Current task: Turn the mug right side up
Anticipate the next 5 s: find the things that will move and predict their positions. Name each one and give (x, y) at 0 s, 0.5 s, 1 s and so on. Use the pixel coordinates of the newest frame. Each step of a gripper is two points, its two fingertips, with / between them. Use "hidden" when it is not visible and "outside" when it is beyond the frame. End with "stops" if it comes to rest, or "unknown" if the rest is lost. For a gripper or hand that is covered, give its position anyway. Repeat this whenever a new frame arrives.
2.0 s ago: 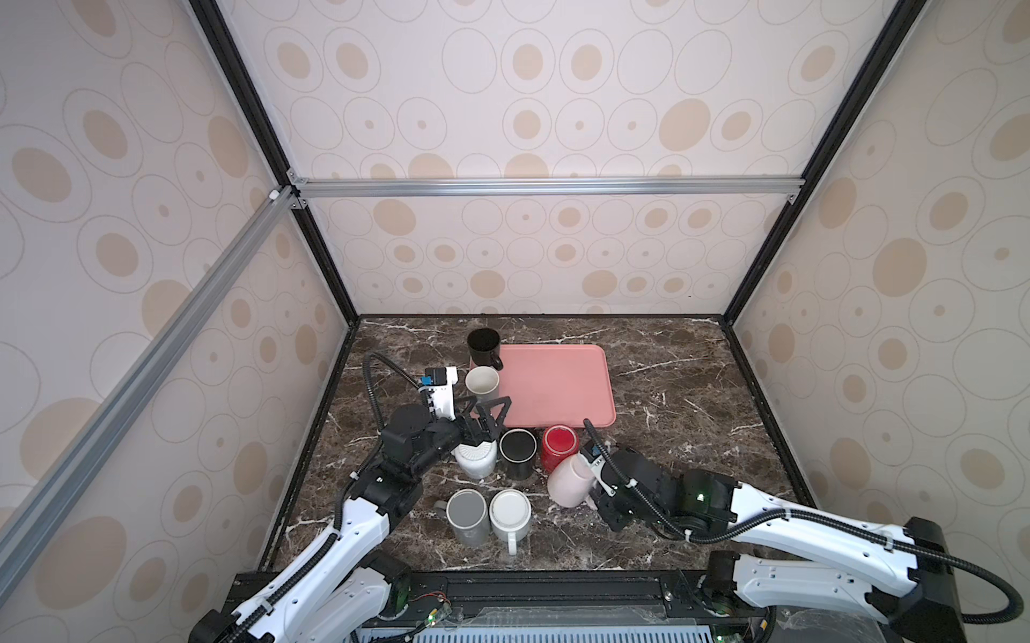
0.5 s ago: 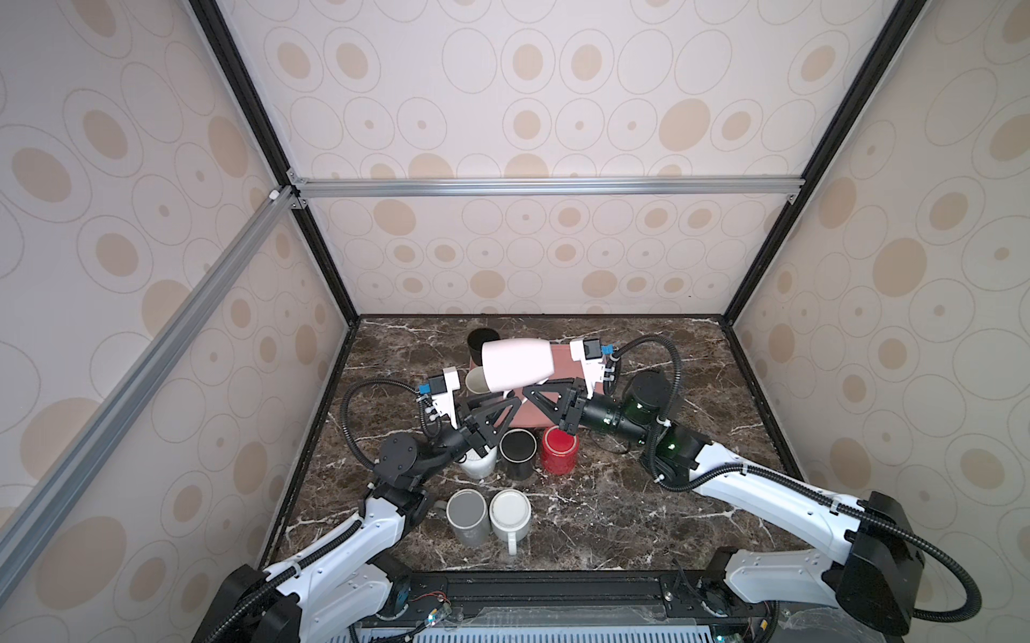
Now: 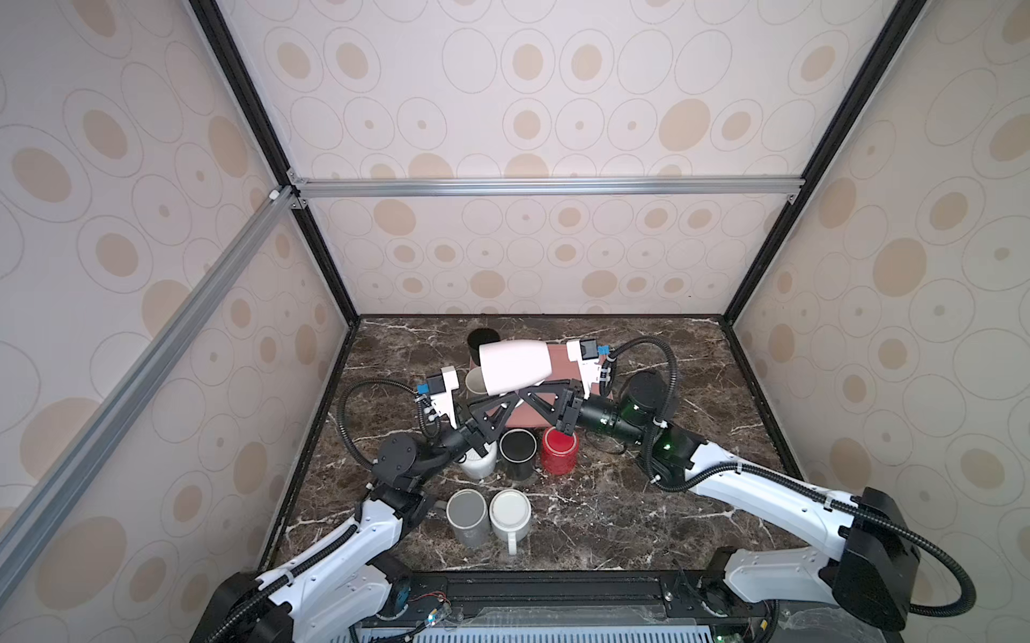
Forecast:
pale pink mug: (515, 367) (523, 350) (526, 336) (525, 340) hidden hidden hidden (520, 346) stops
robot's left gripper: (516, 394)/(517, 396) (519, 378)/(522, 378) (523, 358)/(527, 358) (526, 358)/(530, 358) (519, 357)/(523, 357) (515, 360)/(519, 360) (511, 359)/(524, 359) (507, 335)/(531, 332) (494, 367)/(527, 361) (483, 384)/(512, 382) (477, 390)/(506, 388)
robot's right gripper: (521, 392)/(522, 391) (553, 403)/(563, 394) (580, 413)/(595, 406) (600, 415)/(616, 408) (613, 420)/(631, 413) (615, 421)/(633, 414) (616, 421)/(637, 413) (604, 427)/(635, 417) (575, 446)/(611, 436) (549, 436)/(585, 428) (543, 435)/(580, 430)

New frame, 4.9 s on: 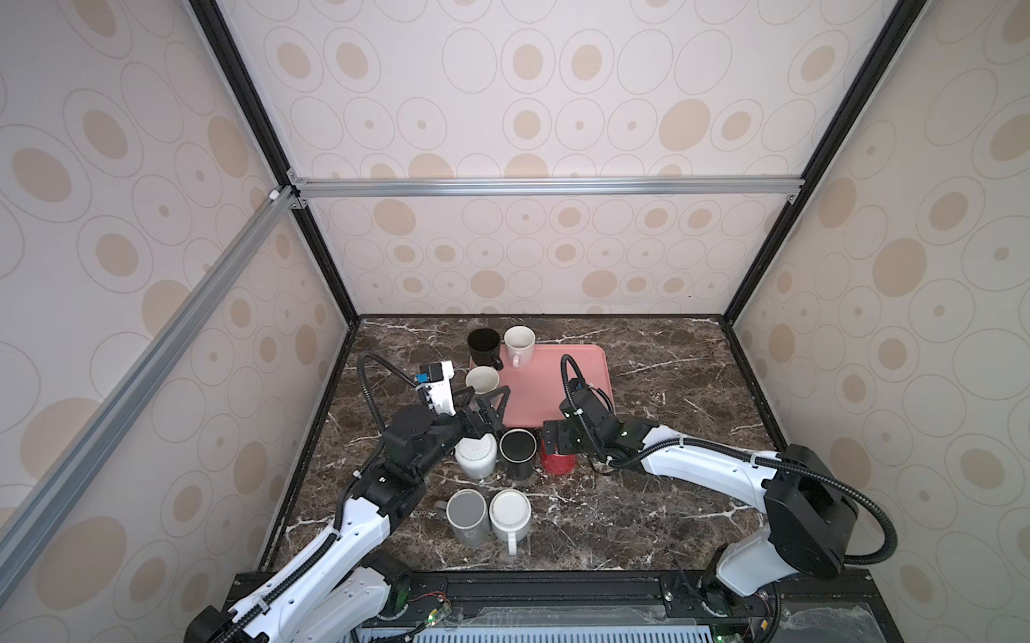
red mug with black handle: (558, 450) (564, 454) (568, 457) (570, 459) (576, 463) (596, 479) (604, 482) (619, 472) stops
robot's left gripper: (477, 390)/(506, 387) (477, 391)/(507, 389) (486, 399)/(515, 399) (491, 399)/(519, 400) (490, 399)/(519, 401) (529, 415)/(558, 425) (538, 422)/(569, 435) (554, 439)/(582, 452) (586, 452)/(610, 469) (606, 461)/(622, 473) (605, 465)/(624, 480)
robot's right gripper: (544, 433)/(581, 428) (548, 442)/(580, 436) (573, 469)/(604, 452) (557, 444)/(594, 433) (558, 449)/(589, 441) (587, 468)/(621, 459) (592, 483)/(629, 471) (620, 475)/(660, 470) (632, 456)/(672, 454) (644, 449)/(686, 448) (645, 448)/(686, 448)

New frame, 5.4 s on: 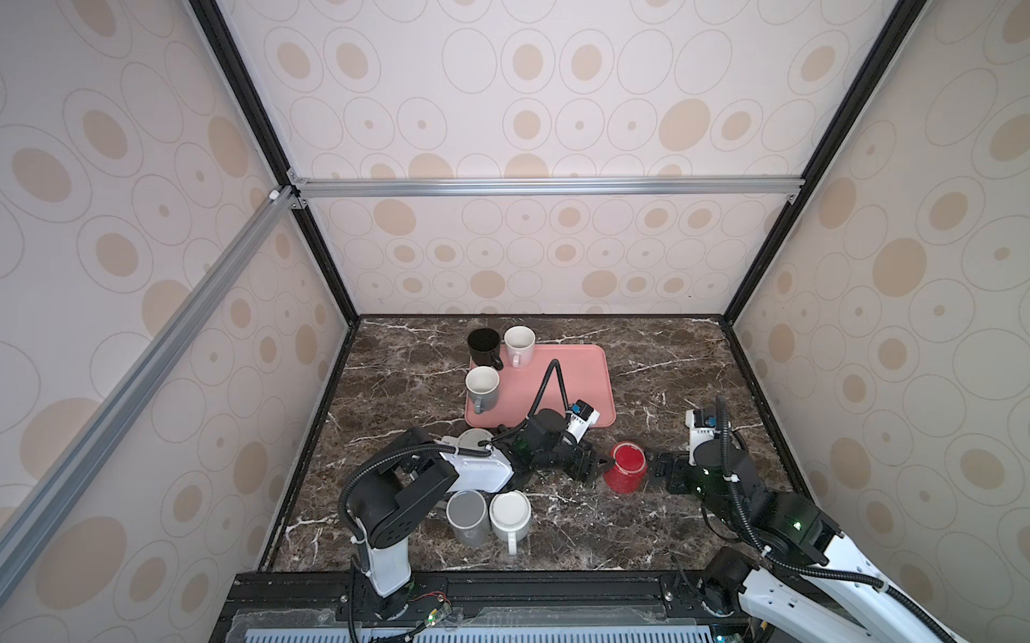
red mug with black handle: (626, 468) (628, 471) (631, 474) (631, 474) (631, 474) (631, 470) (631, 466) (623, 454) (593, 419) (549, 370) (546, 361)
robot's left gripper: (596, 449)/(615, 462) (604, 460)/(617, 469) (605, 478)/(618, 487) (602, 471)/(619, 484) (605, 471)/(619, 484) (607, 471)/(617, 481) (614, 472)/(616, 475) (604, 469)/(607, 472) (579, 412)/(583, 415) (535, 393)/(538, 395) (531, 387)/(533, 390)
robot's right gripper: (646, 449)/(688, 448) (648, 449)/(690, 449) (649, 448)/(691, 448) (650, 448)/(692, 449) (651, 449)/(693, 450) (651, 449)/(694, 450) (651, 450)/(693, 451) (645, 449)/(686, 449) (619, 436)/(651, 429) (571, 431)/(586, 416) (561, 406)/(562, 388)

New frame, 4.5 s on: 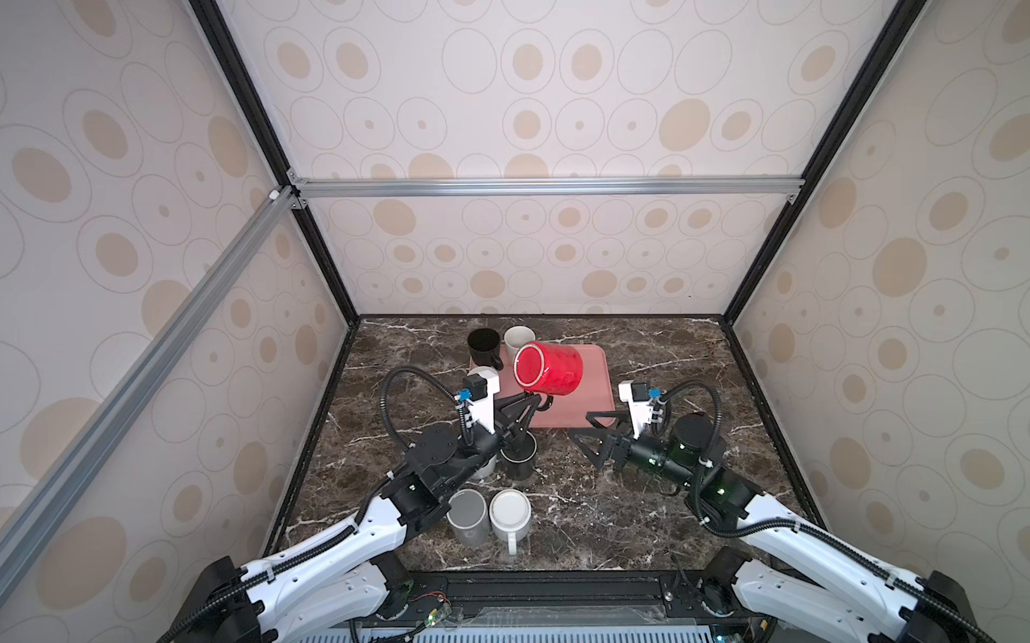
red mug with black handle: (549, 370) (546, 361) (545, 356) (547, 354) (554, 355) (552, 370) (535, 385) (523, 392) stops
robot's left gripper: (535, 393)/(538, 395) (531, 387)/(533, 390) (534, 385)/(536, 387) (534, 383)/(537, 387) (508, 371)/(529, 389) (482, 375)/(512, 394) (453, 385)/(485, 399) (445, 388)/(478, 401) (444, 389)/(476, 402) (449, 392)/(483, 403) (461, 396)/(496, 406)
robot's right gripper: (571, 431)/(586, 416) (561, 406)/(562, 388) (552, 395)/(551, 385) (549, 389)/(549, 388) (564, 391)/(565, 390) (573, 383)/(575, 382) (554, 396)/(556, 395) (546, 399)/(548, 397) (534, 404)/(543, 391) (533, 392)/(554, 373) (539, 434)/(570, 408)

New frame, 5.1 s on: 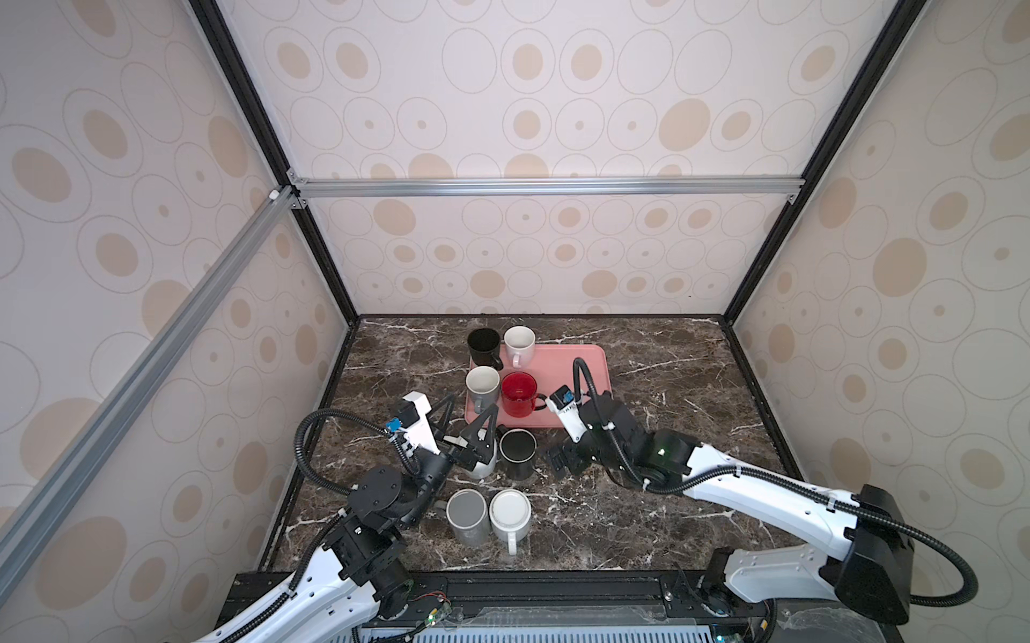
white mug with red interior: (510, 516) (510, 516) (511, 514) (517, 512) (521, 513) (521, 513) (520, 512) (526, 506) (555, 490) (550, 416) (544, 353)
robot's left gripper: (460, 397)/(495, 406) (459, 398)/(494, 404) (457, 398)/(493, 403) (458, 398)/(494, 403) (460, 400)/(496, 406) (462, 401)/(497, 406) (462, 401)/(497, 406) (463, 401)/(498, 407) (468, 403)/(503, 410) (494, 403)/(523, 419) (528, 403)/(539, 422)
robot's right gripper: (537, 452)/(568, 424) (511, 529)/(536, 487) (502, 543)/(523, 497) (525, 530)/(548, 492) (541, 528)/(560, 492) (538, 527)/(548, 506) (538, 526)/(544, 512) (545, 521)/(547, 517) (574, 504)/(578, 500) (582, 420)/(585, 417) (559, 381)/(561, 378)

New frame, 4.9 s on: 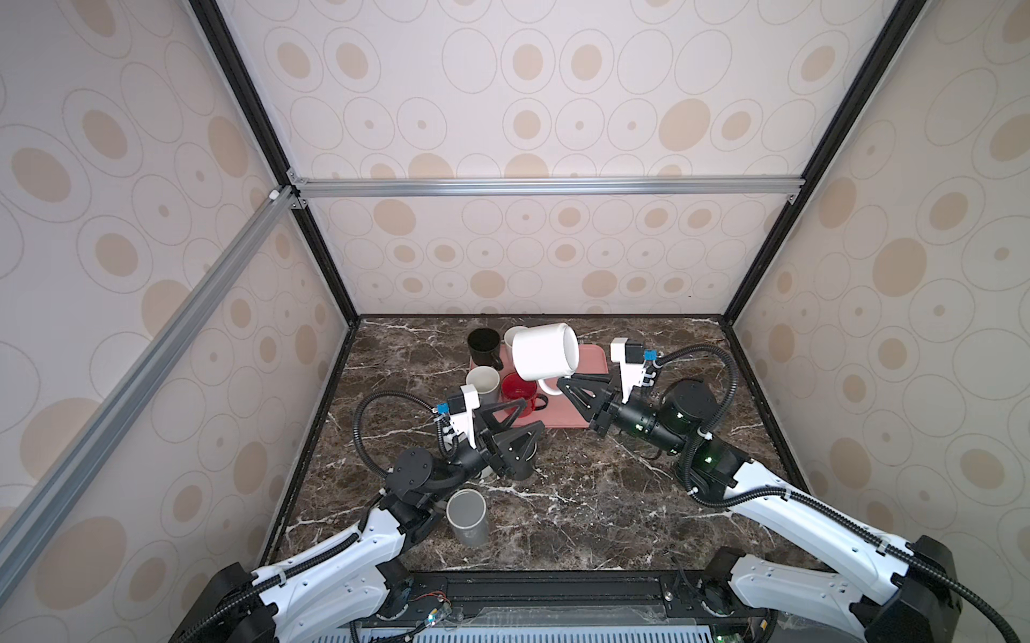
white mug with red interior: (546, 352) (534, 359) (530, 370) (539, 365) (570, 348) (576, 343) hidden hidden hidden hidden (550, 349)
robot's left gripper: (527, 403)/(540, 422) (535, 401)/(541, 417) (535, 400)/(538, 409) (542, 395)/(543, 398) (568, 361)/(572, 363) (564, 371)/(569, 372) (548, 360)/(552, 362) (546, 362)/(551, 363) (542, 362)/(547, 364) (541, 355)/(553, 358) (537, 341)/(560, 342)
robot's right gripper: (560, 381)/(562, 378) (553, 388)/(553, 385) (545, 403)/(545, 399) (550, 400)/(551, 393) (599, 411)/(612, 400) (624, 420)/(641, 412) (636, 425)/(655, 418) (637, 426)/(656, 418) (637, 426)/(657, 419) (634, 428)/(654, 420) (595, 447)/(620, 433)

